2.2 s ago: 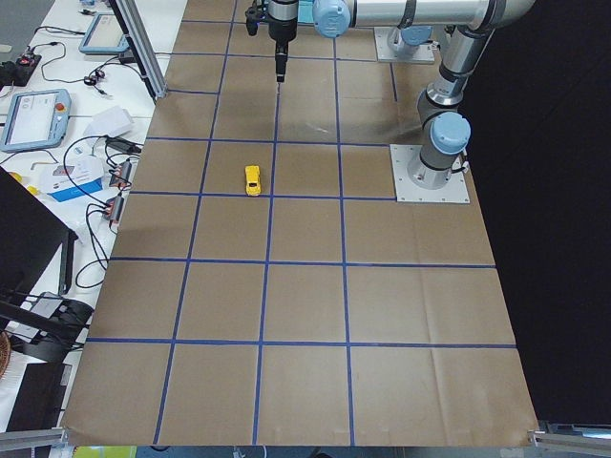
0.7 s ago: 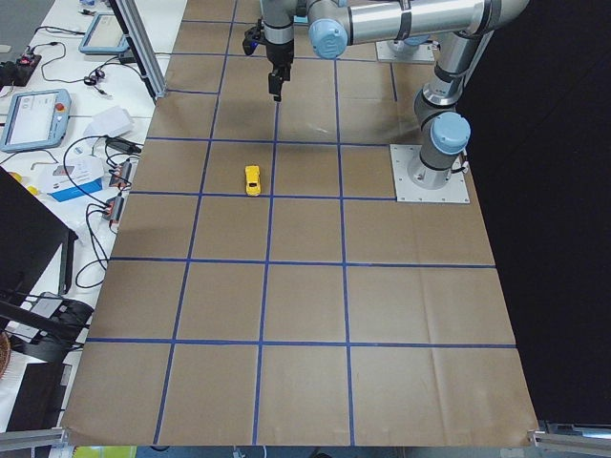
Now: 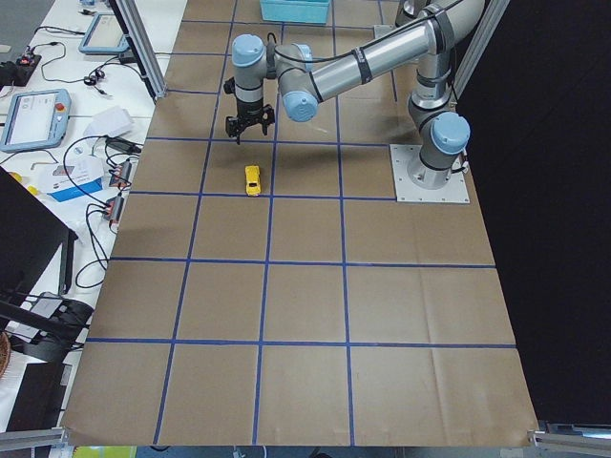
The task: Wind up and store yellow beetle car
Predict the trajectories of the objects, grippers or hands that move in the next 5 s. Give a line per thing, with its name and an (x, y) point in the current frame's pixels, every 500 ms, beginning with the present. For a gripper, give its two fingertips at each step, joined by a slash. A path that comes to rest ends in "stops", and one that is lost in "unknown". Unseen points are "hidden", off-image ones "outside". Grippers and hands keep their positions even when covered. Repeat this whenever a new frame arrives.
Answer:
yellow toy beetle car: (252, 180) (252, 180) (252, 180) (252, 180) (252, 180) (251, 168) (250, 156) stops
robot's left gripper: (239, 143)/(264, 135) (239, 166)/(264, 166) (242, 177)/(266, 178) (242, 178)/(265, 179) (246, 179)/(259, 180) (243, 169)/(256, 170) (245, 149)/(257, 151) stops

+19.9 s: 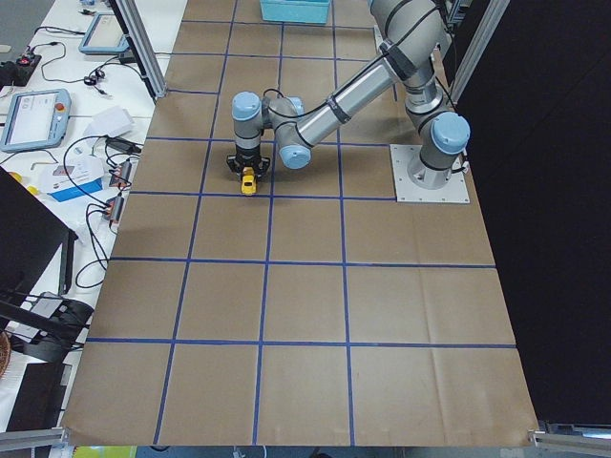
yellow toy beetle car: (248, 179) (248, 181) (248, 183) (248, 184) (248, 184) (248, 184) (248, 184) (248, 187) (248, 190) stops
robot's left gripper: (243, 179)/(256, 180) (244, 180)/(256, 180) (244, 183)/(256, 184) (243, 184)/(256, 184) (243, 184)/(256, 184) (243, 184)/(256, 184) (243, 184)/(256, 185) (243, 185)/(256, 186) (244, 189)/(256, 190) stops

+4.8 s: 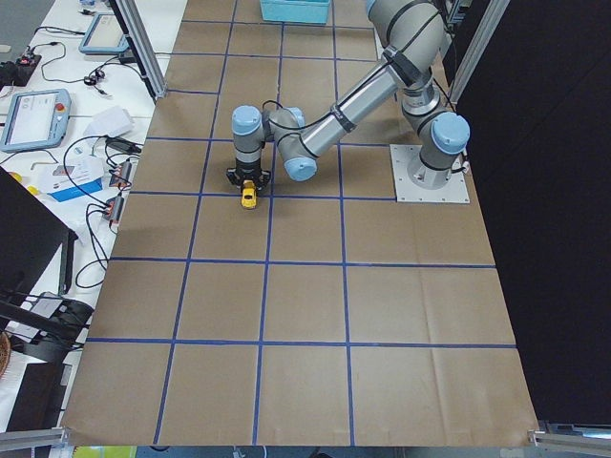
yellow toy beetle car: (248, 194) (249, 192) (250, 190) (251, 177) (252, 160) (253, 141) (254, 124) (254, 114) (255, 104) stops
robot's left gripper: (244, 191)/(257, 192) (241, 191)/(260, 192) (233, 164)/(260, 163) (243, 111)/(269, 104) (257, 83)/(273, 69) (256, 69)/(258, 49) (260, 69)/(260, 48) stops

